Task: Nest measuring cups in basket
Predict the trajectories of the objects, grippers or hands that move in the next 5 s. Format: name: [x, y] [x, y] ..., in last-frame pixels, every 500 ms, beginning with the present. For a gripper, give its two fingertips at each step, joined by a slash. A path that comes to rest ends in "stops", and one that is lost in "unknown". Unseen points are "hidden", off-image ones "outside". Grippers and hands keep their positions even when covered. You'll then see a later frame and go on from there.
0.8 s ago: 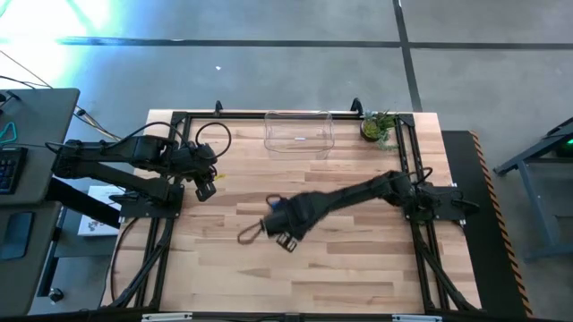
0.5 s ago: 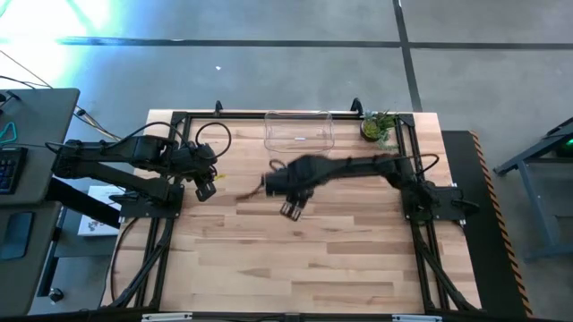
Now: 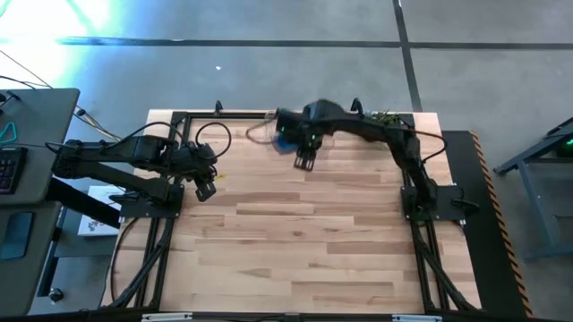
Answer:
nested blue and orange measuring cups: [292, 144] [299, 117] [300, 130] [301, 136] stops
robot's right gripper: [305, 155]/[307, 149] [311, 129]/[311, 123] [310, 140]/[310, 134] [311, 143]/[311, 138] [311, 145]/[312, 140] [312, 146]/[313, 137] [313, 139]/[314, 130] [295, 136]/[298, 125] [277, 163]/[279, 151] [315, 175]/[317, 164] [348, 184]/[348, 173]

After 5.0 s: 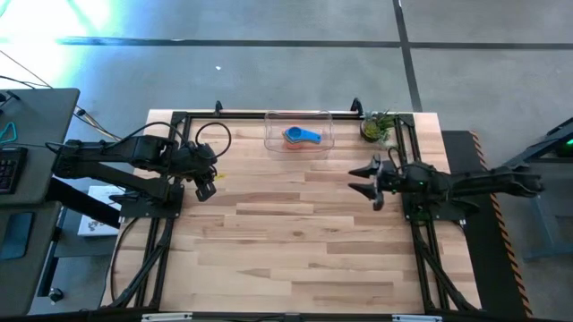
robot's left gripper: [214, 173]/[216, 177] [214, 173]/[216, 177] [214, 173]/[216, 177] [214, 172]/[216, 176] [223, 142]/[224, 147] [219, 169]/[219, 175] [220, 179]/[219, 184] [227, 188]/[226, 192] stops

